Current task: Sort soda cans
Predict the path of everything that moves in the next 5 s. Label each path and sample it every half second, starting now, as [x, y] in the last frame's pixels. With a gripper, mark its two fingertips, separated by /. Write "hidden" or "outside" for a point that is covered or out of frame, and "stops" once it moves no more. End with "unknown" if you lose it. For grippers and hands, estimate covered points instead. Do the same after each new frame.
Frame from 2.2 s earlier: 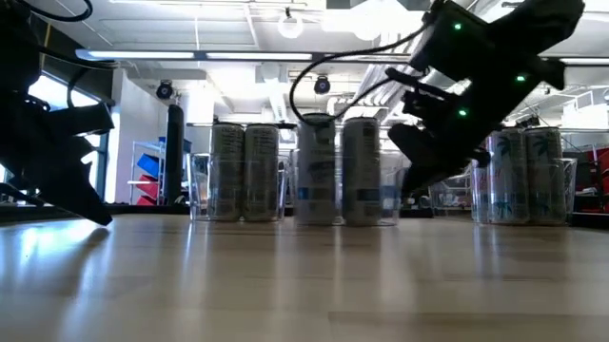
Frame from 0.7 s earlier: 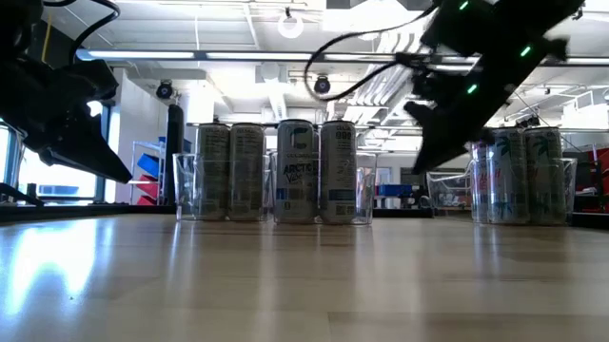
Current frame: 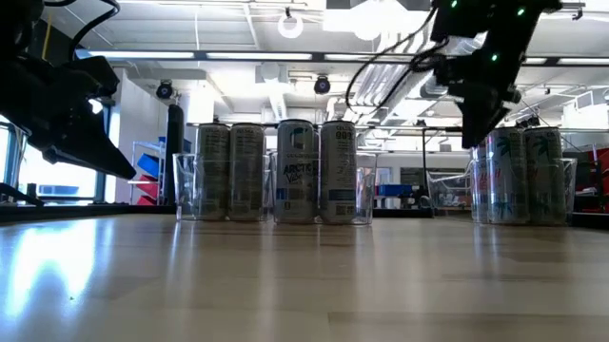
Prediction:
clear bin holding palm-print cans: [510, 191] [510, 191] [509, 191] [482, 190] [464, 188] [452, 189] [452, 190] [453, 190] [453, 190] [448, 190] [434, 188]
robot's right gripper: [465, 148]/[471, 146] [475, 180]/[480, 174] [479, 184]/[480, 183] [441, 176]/[441, 175] [420, 169]/[420, 169] [409, 166]/[411, 167] [428, 160]/[433, 161] [455, 134]/[458, 137] [438, 159]/[436, 156] [417, 173]/[417, 173] [392, 162]/[392, 162]

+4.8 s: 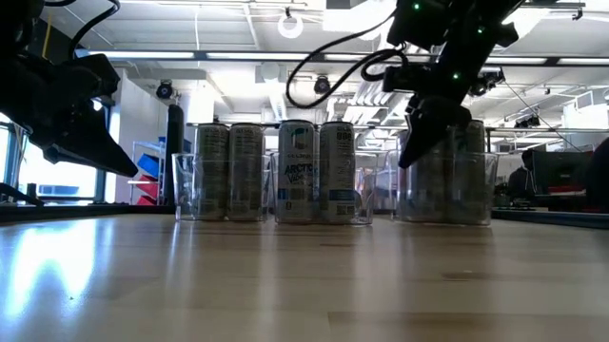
robot's left gripper: [137, 172]/[137, 172] [138, 172]/[138, 172] [143, 166]/[143, 166] [209, 41]/[209, 41] [186, 55]/[186, 55] [148, 60]/[148, 60] [159, 80]/[159, 80] [152, 80]/[152, 80] stops
robot's right gripper: [400, 167]/[400, 167] [388, 161]/[388, 160] [391, 141]/[390, 140] [441, 47]/[433, 59] [480, 37]/[477, 41] [487, 49]/[487, 49] [491, 48]/[491, 48] [482, 88]/[482, 88] stops

